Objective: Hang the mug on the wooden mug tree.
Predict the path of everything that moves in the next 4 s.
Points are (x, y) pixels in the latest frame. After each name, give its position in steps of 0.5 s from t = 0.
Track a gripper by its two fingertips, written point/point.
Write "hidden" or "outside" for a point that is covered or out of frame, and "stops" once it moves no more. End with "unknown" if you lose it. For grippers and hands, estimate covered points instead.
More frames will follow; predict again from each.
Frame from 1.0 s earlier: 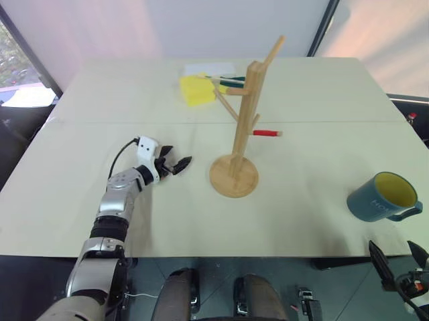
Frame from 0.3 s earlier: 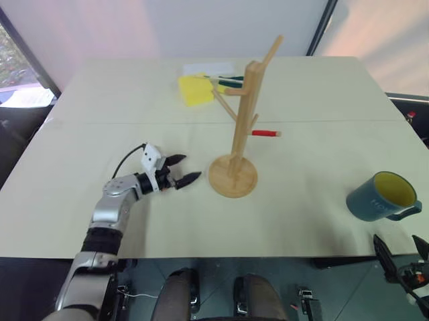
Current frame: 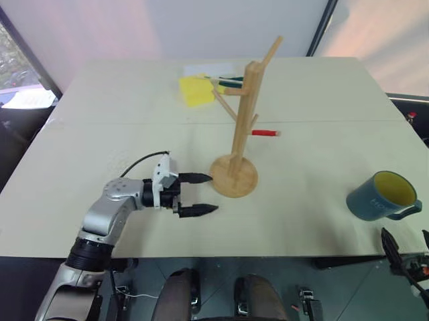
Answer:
blue mug with yellow-green interior: (383, 197) (383, 197) (381, 194) (371, 200) (287, 173) (269, 161) (257, 154) (255, 161) (249, 160)
left gripper: (213, 179)/(219, 207) (235, 194)/(237, 231) (238, 197)/(239, 235) (239, 190)/(242, 227) (203, 165)/(212, 194) (191, 149)/(201, 179) (193, 150)/(204, 181) (192, 146)/(204, 177) (135, 146)/(159, 155)
right gripper: (383, 227)/(423, 230) (390, 215)/(428, 220) (391, 209)/(417, 208) (396, 203)/(403, 201) (304, 154)/(307, 148) (284, 139)/(287, 133) (272, 132)/(274, 126) (283, 134)/(296, 101) (298, 159)/(317, 148)

